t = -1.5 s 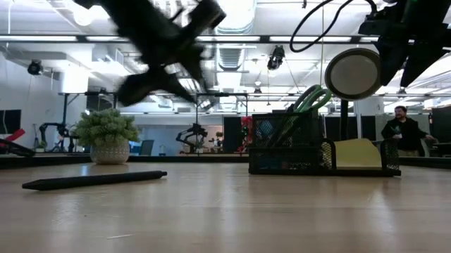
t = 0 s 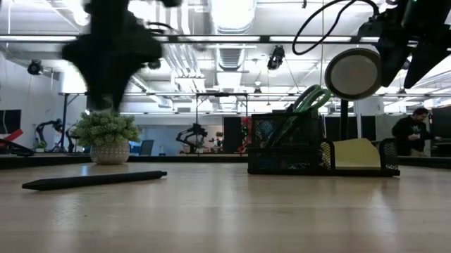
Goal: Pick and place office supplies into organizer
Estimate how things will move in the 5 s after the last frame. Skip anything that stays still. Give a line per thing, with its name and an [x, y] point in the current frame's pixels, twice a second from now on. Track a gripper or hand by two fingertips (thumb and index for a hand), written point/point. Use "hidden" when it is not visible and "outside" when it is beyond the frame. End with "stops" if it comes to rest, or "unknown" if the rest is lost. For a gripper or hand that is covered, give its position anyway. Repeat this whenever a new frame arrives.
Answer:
robot's left gripper: [107, 112]/[122, 113] outside/[8, 143] outside outside outside [129, 114]/[132, 110] [254, 121]/[257, 118] [266, 147]/[276, 143] [165, 132]/[180, 128] [147, 160]/[160, 157] [139, 182]/[149, 182]

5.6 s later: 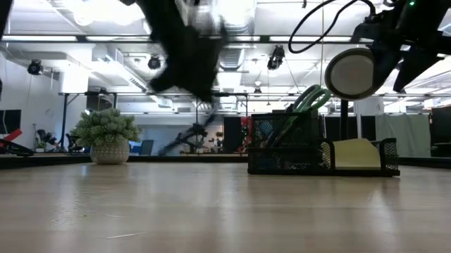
black pen: [189, 133] [264, 76] [265, 107] [266, 131] stops
robot's left gripper: [209, 125]/[210, 125] [264, 53]/[264, 52] [277, 86]/[278, 85] [264, 87]/[274, 76] [100, 74]/[117, 63] outside outside outside outside outside [166, 74]/[166, 74]

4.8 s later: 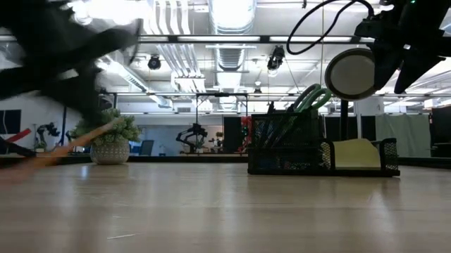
orange pencil: [56, 153] [233, 37] hidden hidden hidden hidden hidden hidden hidden hidden hidden
human hand: outside outside outside outside outside [262, 30]/[169, 2] [307, 148]/[147, 82] [372, 221]/[176, 148] outside outside outside
robot's left gripper: [89, 134]/[89, 134] [230, 15]/[230, 15] [259, 44]/[259, 44] [256, 43]/[256, 43] [233, 101]/[234, 102] [250, 114]/[252, 119] [255, 139]/[260, 138] [254, 146]/[260, 141] [248, 102]/[255, 98] [187, 49]/[193, 47] [155, 76]/[162, 73]
robot's right gripper: [378, 91]/[396, 93] [378, 91]/[397, 93] [381, 91]/[402, 94] [382, 92]/[403, 94] [385, 93]/[406, 95] [389, 95]/[415, 97] [395, 96]/[423, 98] [397, 97]/[423, 98] [343, 66]/[361, 77] [277, 39]/[290, 49] [254, 104]/[267, 104]

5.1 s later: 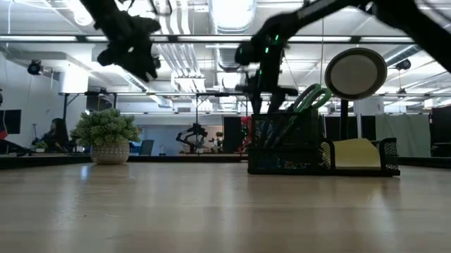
black desk lamp: [354, 104] [352, 106] [352, 106] [352, 106] [352, 106] [353, 107] [359, 110] [370, 109] [375, 108] stops
robot's left gripper: [152, 80]/[158, 77] [151, 89]/[158, 85] [164, 81]/[169, 76] [166, 87]/[171, 83] [167, 88]/[173, 83] [159, 89]/[164, 84] [151, 78]/[156, 73] [154, 79]/[159, 74] [155, 77]/[160, 72] [154, 77]/[160, 73] [157, 75]/[163, 70]
robot's right gripper: [255, 118]/[268, 118] [261, 148]/[270, 146] [277, 129]/[277, 129] [274, 94]/[274, 94] [237, 118]/[237, 118] [201, 138]/[202, 138] [247, 144]/[247, 144] [279, 156]/[280, 156] [277, 161]/[278, 161] [283, 166]/[284, 166] [247, 145]/[248, 146]

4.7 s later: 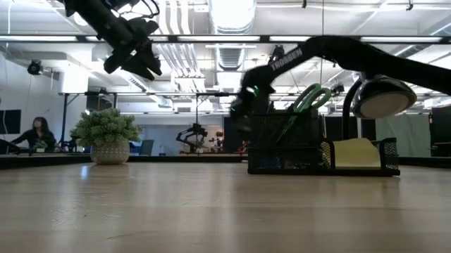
robot's left gripper: [154, 77]/[160, 73] [158, 81]/[164, 77] [124, 144]/[131, 144] [128, 151]/[136, 149] [131, 149]/[132, 149] [130, 161]/[130, 161] [132, 161]/[132, 161] [132, 165]/[132, 165] stops
robot's right gripper: [270, 163]/[270, 163] [247, 142]/[248, 142] [245, 101]/[245, 101] [248, 108]/[249, 108] [249, 113]/[250, 113] [247, 112]/[247, 112] [247, 112]/[247, 112] [247, 112]/[247, 112] [224, 120]/[225, 121] [212, 139]/[214, 140] [207, 144]/[209, 143]

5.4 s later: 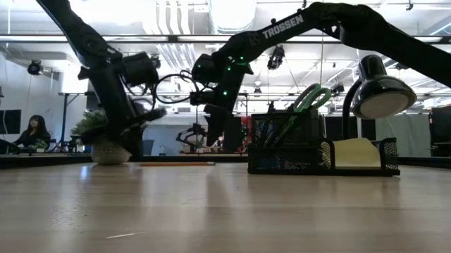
robot's left gripper: [140, 160]/[140, 160] [138, 162]/[138, 162] [142, 161]/[142, 161] [165, 116]/[165, 116] [158, 69]/[158, 69] [168, 96]/[168, 96] [175, 132]/[175, 132] [173, 143]/[173, 143] [183, 150]/[183, 150] [182, 161]/[182, 161] [179, 165]/[179, 165]
robot's right gripper: [207, 146]/[209, 145] [207, 145]/[209, 145] [208, 145]/[210, 144] [197, 134]/[198, 134] [204, 118]/[204, 118] [248, 43]/[249, 43] [273, 29]/[274, 29] stops

